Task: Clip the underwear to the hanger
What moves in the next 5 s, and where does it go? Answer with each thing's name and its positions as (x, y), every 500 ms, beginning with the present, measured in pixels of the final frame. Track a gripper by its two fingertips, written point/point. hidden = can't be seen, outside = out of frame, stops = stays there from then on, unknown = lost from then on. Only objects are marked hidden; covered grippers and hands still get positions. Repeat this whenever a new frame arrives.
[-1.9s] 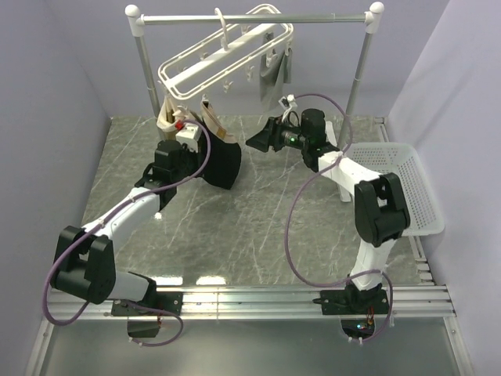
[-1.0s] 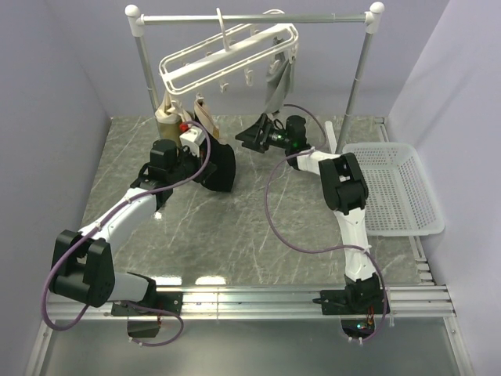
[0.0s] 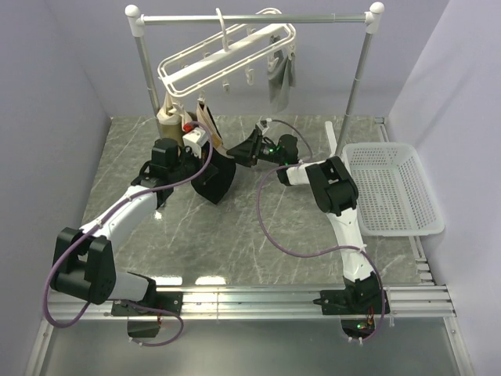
black underwear with beige waistband: (213, 157) (218, 156) (228, 163) (227, 160) (224, 158) (220, 150) (215, 148) (212, 147) stops
grey underwear: (280, 74) (278, 78) (279, 78) (273, 76) (269, 72) (267, 66) (269, 72) (272, 74) (279, 76) (279, 81) (279, 81)
robot's left gripper: (218, 170)/(218, 170) (215, 174)/(217, 175) (209, 177)/(215, 179) (235, 173)/(238, 174) (239, 163)/(242, 163) (222, 160)/(227, 161) (208, 159)/(215, 161) (208, 159)/(216, 163) (208, 159)/(218, 164) (222, 141)/(235, 155) (244, 106)/(261, 117)
robot's right gripper: (227, 152)/(228, 158) (239, 152)/(239, 152) (253, 163)/(253, 163) (236, 192)/(236, 192) (236, 194)/(236, 194) (234, 181)/(234, 181) (223, 177)/(226, 176) (223, 183)/(228, 178) (229, 180)/(235, 174) (257, 137)/(266, 131) (278, 96)/(290, 92)

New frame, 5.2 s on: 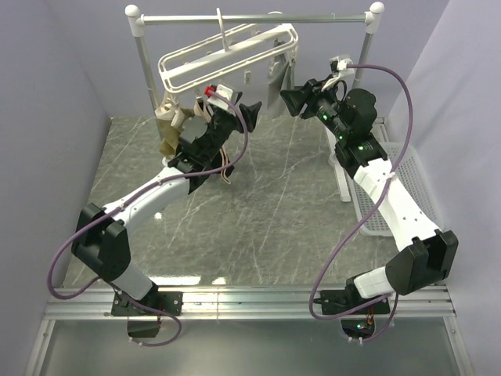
white clip hanger: (228, 56) (228, 56) (228, 56) (228, 56) (233, 58) (236, 56) (240, 57) (241, 58) (240, 60) (242, 59) (244, 58)
khaki underwear with cream waistband: (176, 128) (177, 128) (177, 128) (175, 128) (174, 125) (180, 116) (186, 113) (182, 115) (180, 117) (184, 115) (187, 114)
grey underwear: (279, 81) (279, 81) (279, 81) (279, 84) (287, 94) (290, 98) (294, 100) (295, 102) (294, 105) (297, 105) (299, 102)
robot's left gripper: (242, 94)/(261, 102) (243, 83)/(262, 89) (246, 74)/(260, 78) (252, 79)/(257, 81) (251, 83)/(255, 86) (253, 85)/(256, 88) (254, 86)/(258, 89) (257, 88)/(261, 91) (260, 91)/(263, 94) (257, 91)/(264, 99) (239, 110)/(250, 138)
robot's right gripper: (282, 91)/(294, 87) (283, 89)/(296, 86) (282, 89)/(295, 86) (281, 91)/(292, 87) (269, 85)/(276, 81) (266, 90)/(274, 87) (256, 92)/(269, 89) (251, 89)/(265, 89) (250, 86)/(260, 85) (254, 82)/(255, 82) (257, 81)/(258, 80)

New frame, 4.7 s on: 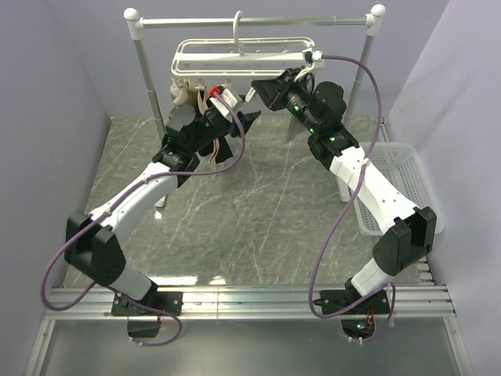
black underwear with beige waistband: (211, 133) (209, 143) (211, 145) (209, 143) (210, 141) (213, 142) (216, 144) (220, 145) (216, 135) (218, 128) (217, 128)
robot's left gripper: (249, 98)/(261, 112) (236, 131)/(235, 161) (234, 160)/(217, 183) (233, 160)/(213, 179) (231, 159)/(210, 175) (229, 157)/(227, 158) (235, 156)/(235, 156) (230, 133)/(230, 133) (227, 118)/(227, 118) (231, 111)/(231, 111) (232, 103)/(232, 103)

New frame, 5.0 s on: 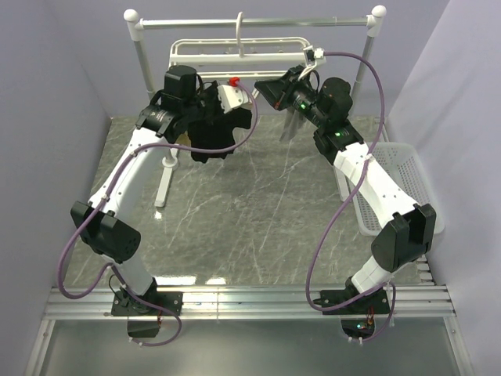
robot's left gripper: (232, 104)/(232, 104) (234, 104)/(234, 104) (235, 103)/(235, 103) (237, 109)/(237, 109) (238, 104)/(238, 104) (239, 103)/(239, 103) (239, 104)/(239, 104) (240, 103)/(240, 103) (241, 99)/(241, 99) stops
robot's right gripper: (257, 84)/(258, 83) (257, 83)/(258, 83) (257, 84)/(258, 84) (255, 85)/(256, 85) (255, 86)/(256, 85) (255, 87)/(256, 87) (256, 87)/(256, 87) (256, 87)/(257, 87) (258, 87)/(259, 87) (256, 88)/(260, 86) (253, 97)/(260, 93)

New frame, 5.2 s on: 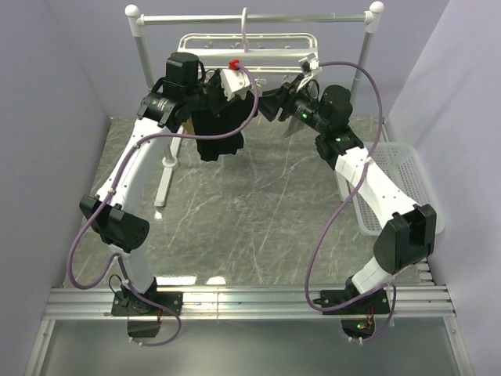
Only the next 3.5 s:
black underwear with beige waistband: (222, 123) (231, 123) (242, 123) (252, 123) (266, 121) (265, 121) (272, 121) (271, 119)
white clip hanger: (247, 55) (255, 55) (263, 56) (271, 56) (274, 54) (268, 56) stops
khaki underwear with cream waistband: (196, 110) (199, 106) (201, 103) (203, 99) (223, 122) (215, 129) (227, 138) (225, 135)
grey underwear: (299, 99) (306, 101) (313, 103) (321, 106) (329, 88) (314, 78) (312, 74) (312, 73)
robot's left gripper: (240, 97)/(240, 97) (242, 101)/(246, 110) (238, 107)/(249, 132) (229, 124)/(242, 149) (211, 137)/(226, 157) (175, 151)/(198, 160) (156, 173)/(183, 182) (141, 177)/(171, 184)
robot's right gripper: (252, 99)/(262, 93) (258, 122)/(272, 109) (263, 144)/(276, 127) (263, 161)/(269, 140) (268, 183)/(271, 160) (292, 197)/(307, 179) (318, 197)/(341, 187) (335, 197)/(363, 189)

